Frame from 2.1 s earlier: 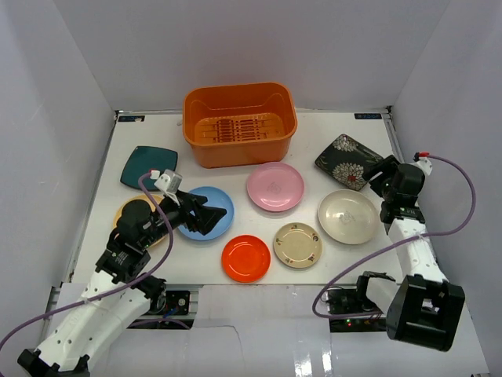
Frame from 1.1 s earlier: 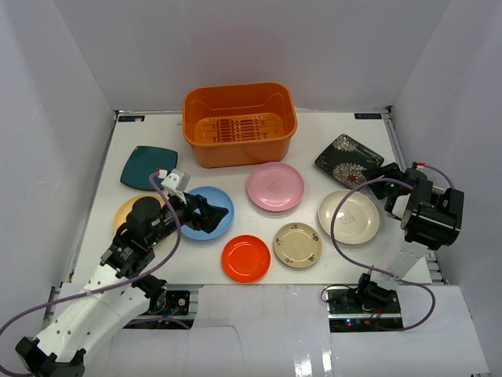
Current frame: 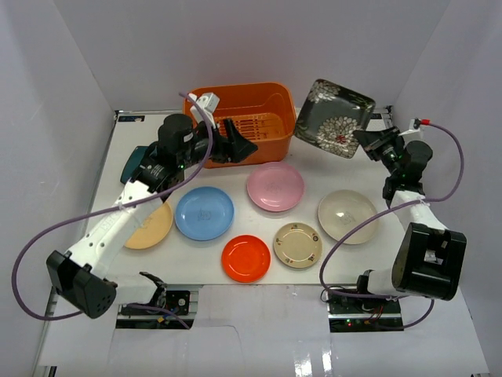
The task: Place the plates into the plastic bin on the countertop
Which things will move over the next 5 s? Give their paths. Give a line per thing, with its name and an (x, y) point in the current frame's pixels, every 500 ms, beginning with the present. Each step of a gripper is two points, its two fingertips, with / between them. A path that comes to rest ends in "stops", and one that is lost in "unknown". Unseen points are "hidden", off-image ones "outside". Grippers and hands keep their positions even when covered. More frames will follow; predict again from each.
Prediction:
black floral square plate: (334, 119) (288, 136) (266, 131) (239, 107) (229, 107) (231, 127) (243, 130) (247, 133) stops
robot's left gripper: (239, 145)/(257, 147) (253, 147)/(264, 146) (253, 141)/(253, 141) (215, 106)/(215, 106) (218, 123)/(218, 122) (217, 128)/(223, 122) (215, 121)/(228, 110) (181, 106)/(201, 97) (123, 180)/(134, 165) (127, 191)/(133, 178) (124, 182)/(129, 173)
robot's right gripper: (355, 131)/(355, 131) (306, 141)/(306, 141) (297, 138)/(300, 143) (300, 137)/(305, 139) (297, 143)/(304, 146) (294, 148)/(302, 151) (294, 151)/(303, 153) (294, 152)/(304, 154) (274, 167)/(283, 164) (269, 181)/(275, 178) (267, 182)/(274, 179)

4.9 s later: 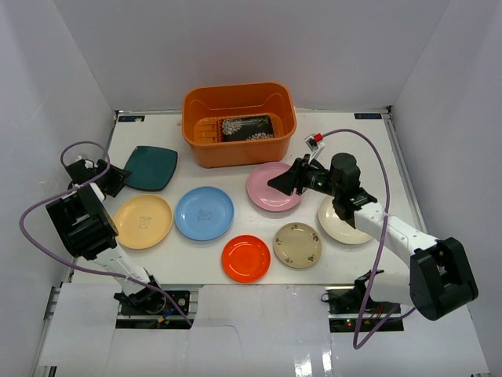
teal square plate: (149, 168) (151, 168) (153, 167) (155, 167) (156, 165) (151, 159) (140, 140) (157, 132) (189, 134) (206, 135) (224, 126)
robot's left gripper: (124, 183)/(130, 172) (125, 187)/(131, 177) (130, 179)/(132, 174) (133, 177)/(134, 176) (136, 175)/(136, 175) (131, 173)/(131, 173) (118, 156)/(118, 155) (135, 145)/(135, 145) (161, 142)/(161, 142) (171, 143)/(171, 142) (191, 146)/(199, 139)
robot's right gripper: (267, 182)/(274, 178) (267, 182)/(274, 179) (266, 183)/(273, 180) (263, 186)/(270, 183) (244, 188)/(250, 184) (232, 185)/(239, 181) (223, 176)/(235, 169) (209, 146)/(223, 139) (213, 130)/(226, 127) (224, 132)/(225, 133) (245, 116)/(245, 116)

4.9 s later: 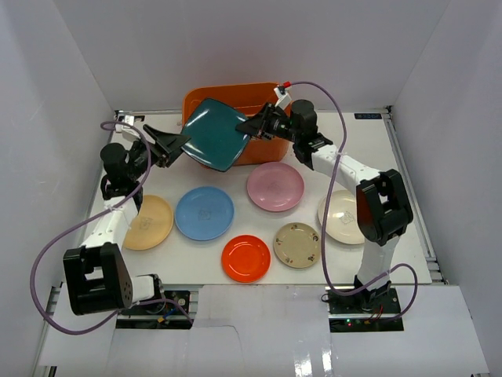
teal square plate: (217, 134) (243, 104) (240, 111) (234, 124) (233, 129) stops
yellow round plate: (143, 222) (143, 222) (143, 222) (143, 222) (143, 222) (143, 222) (143, 222) (143, 222) (137, 220) (142, 174) (190, 86)
robot's left gripper: (186, 146)/(189, 137) (201, 160)/(219, 157) (196, 163)/(218, 164) (196, 165)/(219, 165) (194, 168)/(217, 167) (178, 191)/(199, 185) (154, 207)/(170, 196) (151, 205)/(165, 193) (159, 203)/(162, 200) (154, 176)/(154, 176) (218, 74)/(218, 74)
robot's right gripper: (237, 126)/(238, 126) (265, 100)/(265, 100) (262, 100)/(263, 100) (251, 117)/(252, 118) (247, 120)/(262, 125) (243, 116)/(264, 115) (263, 130)/(267, 130) (284, 181)/(299, 180) (310, 206)/(326, 206) (318, 214)/(327, 214) (319, 211)/(320, 211)

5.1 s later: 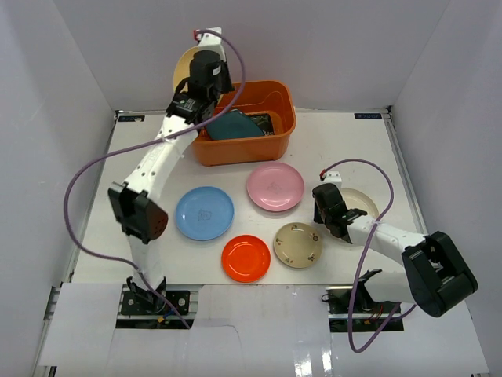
yellow round plate: (198, 74) (229, 106) (243, 120) (246, 123) (246, 123) (246, 123) (246, 123) hidden hidden hidden hidden
cream round plate: (349, 215) (346, 212) (340, 190) (323, 128) (266, 89) (240, 100) (249, 122) stops
blue round plate: (204, 213) (204, 213) (204, 213) (204, 213) (204, 213) (204, 213) (204, 213) (206, 213) (209, 181) (229, 107) (242, 108)
pink round plate: (275, 187) (275, 187) (275, 187) (275, 187) (275, 187) (275, 187) (275, 187) (275, 187) (275, 187) (271, 196) (270, 183)
robot's left gripper: (226, 74)/(227, 74) (255, 114)/(256, 114) (249, 105)/(269, 109) (206, 103)/(232, 103) (166, 202)/(190, 196) (166, 227)/(189, 215) (171, 235)/(188, 222) (182, 227)/(182, 227) (180, 195)/(180, 195) (198, 120)/(198, 120) (215, 111)/(215, 111)
robot's right gripper: (319, 211)/(320, 211) (317, 206)/(317, 206) (313, 190)/(313, 190) (298, 129)/(298, 129) (238, 103)/(238, 103) (219, 116)/(219, 116) (217, 116)/(228, 105) (284, 155)/(298, 152) (295, 191)/(309, 193) (298, 194)/(298, 194) (299, 185)/(299, 185)

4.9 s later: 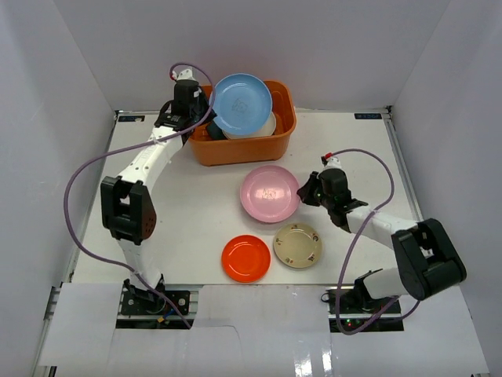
blue round plate: (241, 104) (245, 115) (248, 122) (248, 122) hidden hidden hidden hidden hidden hidden hidden
pink round plate: (270, 194) (269, 155) (262, 120) (249, 104) (249, 120) stops
small red-orange plate: (246, 258) (246, 258) (246, 258) (246, 258) (246, 258) (247, 256) (252, 213) (255, 133) (243, 108) (244, 117) (246, 122)
small beige patterned plate: (297, 245) (297, 245) (297, 245) (297, 245) (297, 245) (297, 245) (294, 244) (290, 242) (287, 219) (280, 164) (265, 115)
robot's left gripper: (212, 111)/(212, 111) (216, 118)/(223, 116) (200, 112)/(218, 105) (199, 218)/(216, 210) (212, 245)/(227, 240) (224, 253)/(229, 252) (230, 233)/(230, 233) (232, 134)/(232, 134) (227, 108)/(227, 108) (214, 122)/(232, 115) (191, 118)/(214, 111)
robot's right gripper: (298, 191)/(298, 191) (304, 164)/(304, 164) (294, 110)/(294, 110) (275, 96)/(277, 96) (284, 122)/(295, 122) (310, 215)/(327, 217) (313, 240)/(319, 242) (310, 240)/(310, 240) (308, 223)/(308, 223) (307, 163)/(307, 163) (286, 112)/(286, 112)

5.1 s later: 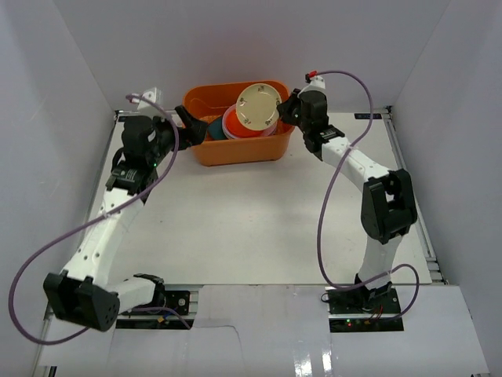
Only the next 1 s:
small beige patterned plate: (259, 107) (247, 122) (246, 120)
robot's left gripper: (184, 129)/(207, 124) (183, 180)/(205, 177) (194, 173)/(214, 173)
robot's right gripper: (279, 107)/(279, 107) (256, 110)/(271, 113) (286, 136)/(308, 136)

